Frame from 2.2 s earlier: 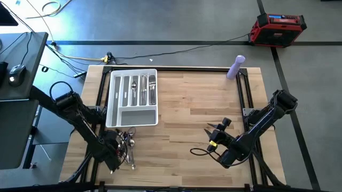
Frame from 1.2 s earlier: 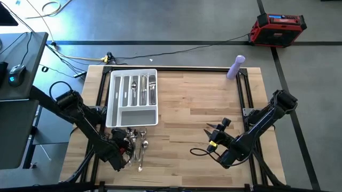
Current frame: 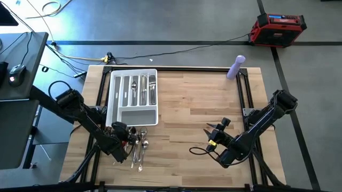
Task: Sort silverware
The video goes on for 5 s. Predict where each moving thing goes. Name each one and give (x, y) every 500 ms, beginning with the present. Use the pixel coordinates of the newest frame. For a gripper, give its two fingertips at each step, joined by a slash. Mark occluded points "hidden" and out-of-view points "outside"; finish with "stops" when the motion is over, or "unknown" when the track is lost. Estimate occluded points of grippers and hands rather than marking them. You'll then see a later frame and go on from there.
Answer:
small silver spoon: (127, 141) (126, 135) (131, 126) (133, 98) (125, 86) (132, 88) (134, 89) stops
silver spoon with thin handle: (121, 152) hidden (115, 171) stops
robot's left gripper: (127, 132)/(128, 132) (126, 129)/(126, 129) (130, 121)/(130, 121) (138, 90)/(138, 90) (123, 78)/(123, 78) (131, 83)/(131, 83) (132, 85)/(134, 86) (138, 91)/(142, 93) (144, 141)/(145, 143) (144, 153)/(145, 155) (144, 147)/(148, 151)
robot's right gripper: (204, 128)/(206, 124) (204, 128)/(206, 124) (204, 128)/(206, 124) (204, 127)/(206, 123) (202, 116)/(204, 112) (201, 114)/(204, 110) (201, 118)/(203, 114) (201, 119)/(203, 115) (200, 122)/(203, 118) (200, 131)/(202, 126) (200, 130)/(202, 126)

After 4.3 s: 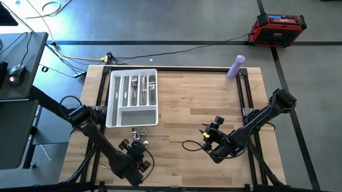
silver spoon with ornate handle: (143, 155) (143, 155) (143, 155) (141, 154) (141, 155) (147, 170) hidden hidden (165, 182) hidden (162, 171)
robot's left gripper: (142, 149)/(142, 149) (144, 149)/(147, 153) (143, 147)/(147, 152) (144, 146)/(148, 150) (148, 148)/(148, 148) (157, 161)/(157, 161) (164, 182)/(164, 182) (165, 186)/(165, 186) (169, 183)/(169, 183) (168, 183)/(168, 183) (165, 169)/(165, 169)
robot's right gripper: (200, 129)/(202, 124) (200, 130)/(202, 125) (200, 131)/(202, 126) (200, 131)/(202, 126) (200, 131)/(202, 126) (190, 163)/(189, 156) (178, 187)/(176, 184) (172, 178)/(169, 182) (170, 176)/(168, 179) (167, 170)/(167, 170) (170, 154)/(170, 154)

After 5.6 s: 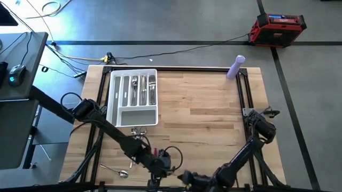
silver spoon with ornate handle: (161, 173) hidden hidden (164, 169) (165, 165) (164, 162) (156, 151) (137, 113) (130, 98) (133, 94) (134, 92)
robot's left gripper: (167, 177)/(167, 177) (167, 181)/(167, 181) (168, 181)/(168, 181) (168, 169)/(167, 171) (171, 159)/(171, 163) (169, 160)/(169, 160) (164, 148)/(164, 148) (140, 102)/(140, 102) (136, 92)/(136, 92) (135, 93)/(135, 93) (135, 94)/(138, 95)
robot's right gripper: (178, 177)/(178, 177) (176, 179)/(172, 181) (171, 179)/(170, 179) (171, 165)/(171, 165) (172, 161)/(172, 161) (173, 158)/(173, 158) (179, 159)/(179, 153) (191, 155)/(192, 150) stops

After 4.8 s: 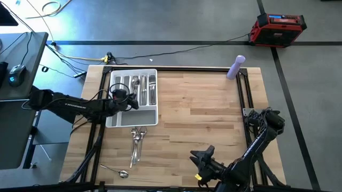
silver spoon with thin handle: (115, 171) (115, 171) (115, 171) (115, 171) (115, 171) (127, 165) (142, 166) (148, 166) (152, 166) (156, 164) (158, 160)
robot's left gripper: (135, 94)/(136, 94) (141, 97)/(143, 98) (133, 151)/(133, 151) (115, 170)/(116, 174) (120, 168)/(120, 171) (133, 164)/(133, 164) (152, 165)/(152, 165) (158, 167)/(158, 167) (159, 167)/(159, 167) (156, 166)/(156, 171) (165, 156)/(166, 160)
robot's right gripper: (190, 156)/(191, 151) (190, 157)/(191, 152) (191, 159)/(191, 154) (190, 159)/(191, 153) (190, 159)/(191, 153) (190, 160)/(190, 155) (168, 181)/(166, 174) (162, 176)/(160, 168) (158, 169)/(158, 169) (162, 154)/(162, 154) (163, 152)/(163, 152)

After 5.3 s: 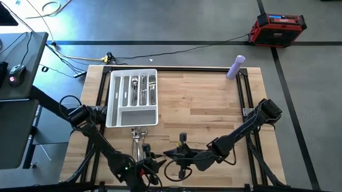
silver spoon with thin handle: (159, 157) (159, 158) (154, 155) (134, 108) (133, 96) (134, 93) stops
robot's left gripper: (166, 155)/(167, 159) (166, 156)/(166, 156) (161, 149)/(161, 149) (138, 101)/(138, 101) (136, 95)/(136, 95) (136, 96)/(137, 97) (138, 100)/(141, 102) (142, 152)/(142, 152) (136, 146)/(136, 146) (129, 139)/(134, 143) (129, 140)/(135, 143)
robot's right gripper: (163, 152)/(163, 152) (163, 155)/(163, 154) (179, 153)/(182, 141) (193, 156)/(197, 144) (188, 154)/(191, 142) (188, 153)/(191, 142) (189, 155)/(191, 143) (189, 158)/(190, 146) stops

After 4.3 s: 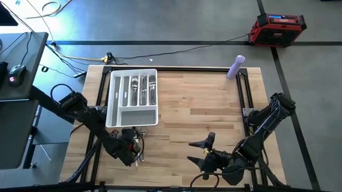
robot's left gripper: (130, 141)/(131, 142) (129, 140)/(135, 144) (130, 139)/(136, 143) (130, 136)/(136, 139) (116, 133)/(123, 136) (127, 134)/(134, 136) (120, 131)/(127, 133) (118, 136)/(123, 138) (113, 138)/(116, 139) (124, 131)/(124, 131) (132, 137)/(132, 137)

